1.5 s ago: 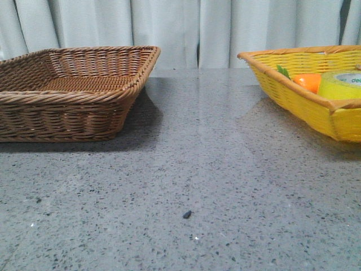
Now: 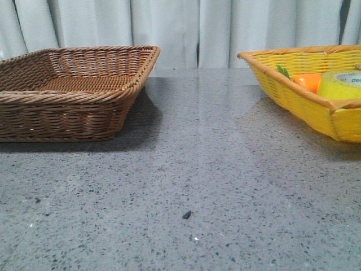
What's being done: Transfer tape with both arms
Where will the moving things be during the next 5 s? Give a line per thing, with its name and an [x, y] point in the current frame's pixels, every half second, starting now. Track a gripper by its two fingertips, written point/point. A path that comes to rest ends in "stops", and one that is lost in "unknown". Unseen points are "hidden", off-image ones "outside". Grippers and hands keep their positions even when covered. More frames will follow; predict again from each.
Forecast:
yellow tape roll: [358, 95] [358, 95] [358, 95] [358, 95] [358, 95] [360, 93] [356, 62] [293, 18] [216, 70] [214, 106] [213, 113]
robot's right gripper: outside outside outside [353, 66]/outside [329, 123]/[353, 118] [339, 124]/[348, 122] [339, 75]/[348, 74] [239, 3]/[249, 6] [196, 91]/[205, 91] [192, 117]/[205, 115] [205, 30]/[215, 30]

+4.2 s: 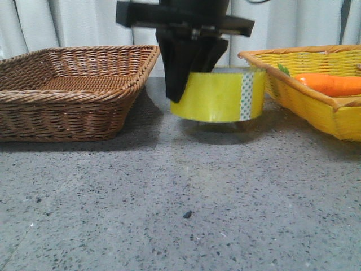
yellow tape roll: [217, 95] [213, 113] [213, 113] [213, 113] [213, 113] [213, 113] [208, 113] [202, 74] [146, 0] [72, 68] [76, 86]
robot's left gripper: outside outside outside outside [229, 64]/[257, 68] [240, 114]/[267, 123] [247, 124]/[259, 128] [247, 97]/[258, 100] outside [123, 79]/[131, 82] [119, 80]/[133, 84]
robot's right gripper: [196, 113]/[204, 111] [190, 109]/[204, 106] outside outside stops

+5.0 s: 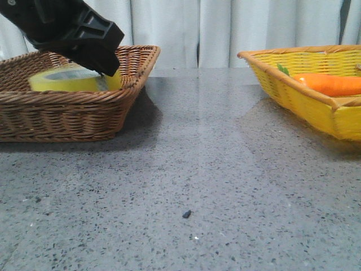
robot's left gripper: [119, 80]/[133, 84] [100, 26]/[107, 27] outside outside stops

